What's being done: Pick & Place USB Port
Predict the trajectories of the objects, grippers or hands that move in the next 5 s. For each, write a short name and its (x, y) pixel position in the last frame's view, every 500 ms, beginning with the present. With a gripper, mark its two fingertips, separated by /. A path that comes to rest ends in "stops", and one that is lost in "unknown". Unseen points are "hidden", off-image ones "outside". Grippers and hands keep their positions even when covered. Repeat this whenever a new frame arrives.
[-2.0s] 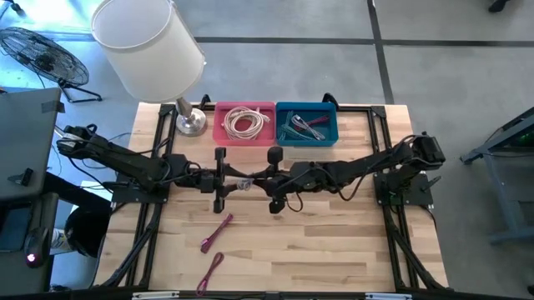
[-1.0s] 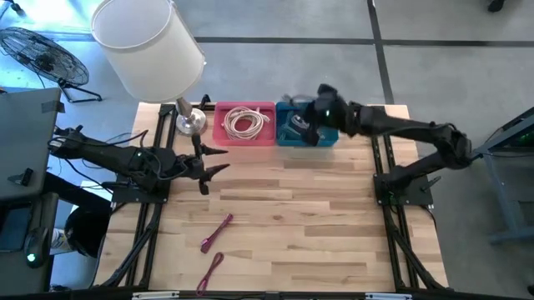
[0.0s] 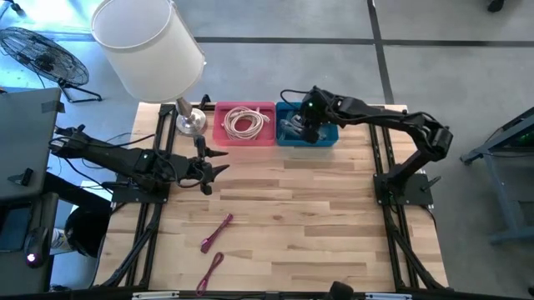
magenta bundled USB cable: (216, 234) (216, 234) (216, 234) (216, 234) (216, 234) (216, 234) (214, 230) (211, 224) hidden (251, 170) (252, 174)
robot's left gripper: (228, 153)/(229, 164) (218, 176)/(216, 188) (211, 208)/(210, 218) (217, 218)/(219, 227) (220, 220)/(223, 229) (220, 219)/(223, 228) (222, 221)/(224, 230) (225, 217)/(225, 218) (247, 179)/(247, 179) (254, 174)/(254, 174) (254, 175)/(254, 176)
robot's right gripper: (305, 122)/(308, 115) (299, 141)/(301, 131) (295, 152)/(296, 141) (293, 165)/(293, 153) (293, 170)/(293, 159) (293, 170)/(293, 159) (294, 171)/(293, 160) (297, 180)/(296, 169) (292, 199)/(290, 187) (283, 181)/(283, 170) (267, 183)/(269, 171)

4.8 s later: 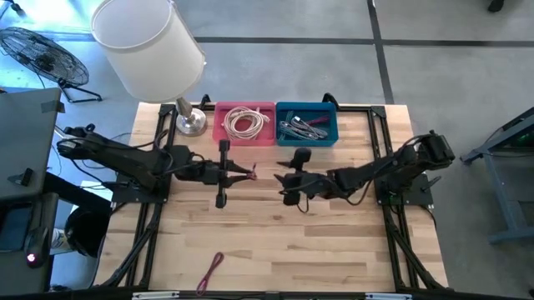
magenta bundled USB cable: (253, 173) (250, 174) (253, 176) (256, 179) (256, 179) (255, 179) (255, 182) (255, 184) (267, 158) (291, 123) (293, 126)
robot's left gripper: (255, 175)/(255, 176) (252, 176)/(252, 177) (257, 182)/(257, 183) (258, 182)/(258, 183) (258, 182)/(258, 183) (258, 180)/(258, 181) (259, 183)/(259, 184) (257, 181)/(256, 189) (234, 179)/(232, 188) (235, 184)/(233, 192) (237, 184)/(234, 192)
robot's right gripper: (275, 174)/(277, 163) (265, 191)/(267, 180) (260, 192)/(261, 180) (258, 190)/(258, 178) (257, 190)/(256, 178) (256, 187)/(255, 176) (245, 185)/(245, 184) (247, 183)/(247, 183) (260, 162)/(260, 161) (294, 120)/(294, 120) (297, 120)/(299, 113)

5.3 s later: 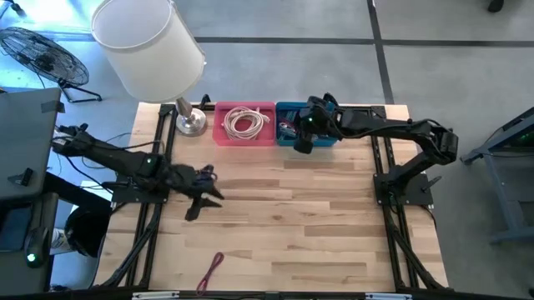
magenta looped USB cable: (209, 273) (209, 273) (209, 273) (209, 273) (209, 273) (209, 273) (209, 273) (206, 271) hidden hidden (229, 194)
robot's left gripper: (224, 199)/(222, 206) (220, 225)/(220, 231) (212, 245)/(215, 252) (208, 253)/(212, 259) (213, 258)/(216, 264) (214, 256)/(217, 262) (214, 255)/(218, 261) (213, 258)/(216, 263) (212, 254)/(212, 254) (232, 231)/(232, 231) (226, 184)/(226, 184)
robot's right gripper: (293, 128)/(296, 118) (290, 135)/(293, 124) (291, 145)/(293, 134) (292, 152)/(292, 142) (290, 159)/(290, 149) (290, 162)/(290, 152) (290, 163)/(290, 152) (290, 163)/(290, 152) (290, 167)/(289, 156) (293, 170)/(292, 159) (305, 173)/(305, 161)

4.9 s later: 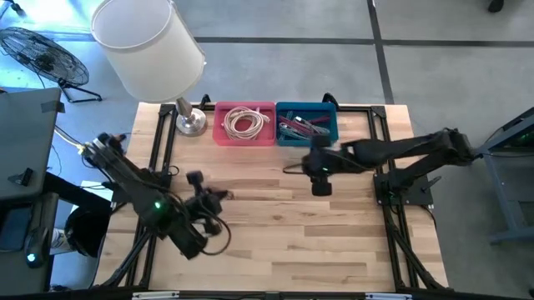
magenta looped USB cable: (225, 197) (244, 183) (256, 178) (263, 183) (264, 183) (264, 183) (263, 182) (264, 179) (276, 163) (295, 138) (300, 132)
robot's left gripper: (228, 191)/(228, 191) (244, 182)/(244, 182) (253, 177)/(253, 177) (259, 184)/(259, 184) (259, 184)/(259, 184) (259, 184)/(259, 184) (261, 180)/(261, 183) (262, 174)/(261, 187) (251, 170)/(249, 182) (246, 170)/(244, 182) (246, 171)/(243, 182)
robot's right gripper: (303, 172)/(302, 161) (306, 186)/(305, 172) (289, 190)/(287, 177) (272, 189)/(271, 175) (269, 188)/(268, 174) (264, 190)/(261, 177) (263, 182)/(262, 181) (264, 179)/(264, 178) (272, 165)/(272, 164) (295, 121)/(295, 121) (303, 122)/(303, 121)

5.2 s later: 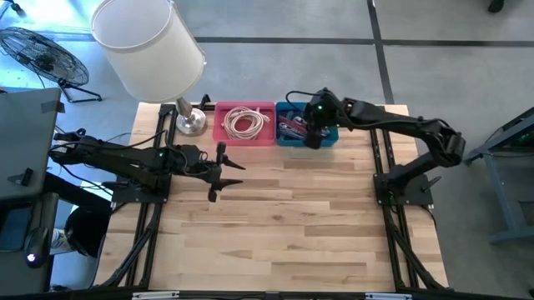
robot's left gripper: (246, 170)/(243, 181) (243, 164)/(241, 175) (230, 151)/(230, 152) (211, 144)/(212, 144) (214, 161)/(214, 161) (215, 168)/(215, 168) (217, 172)/(217, 172) (220, 170)/(220, 170) (219, 177)/(219, 177) stops
robot's right gripper: (302, 125)/(304, 120) (316, 124)/(320, 114) (366, 122)/(366, 121) (388, 134)/(388, 134) (370, 160)/(370, 160) (347, 163)/(347, 163) (338, 169)/(338, 169) (337, 170)/(337, 170) (335, 178)/(335, 178) stops

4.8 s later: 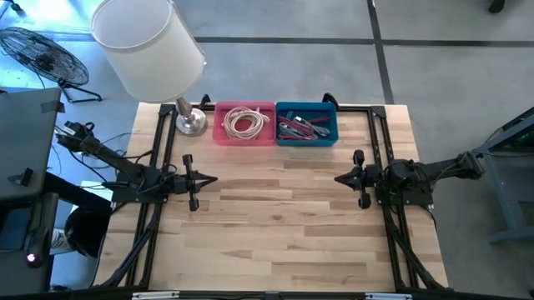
robot's left gripper: (217, 180)/(217, 180) (217, 180)/(217, 180) (218, 181)/(218, 181) (216, 188)/(216, 188) (207, 197)/(207, 197) (201, 200)/(201, 200) (198, 205)/(198, 205) (201, 198)/(201, 198) (206, 192)/(206, 192) (211, 182)/(211, 182) (211, 181)/(211, 181)

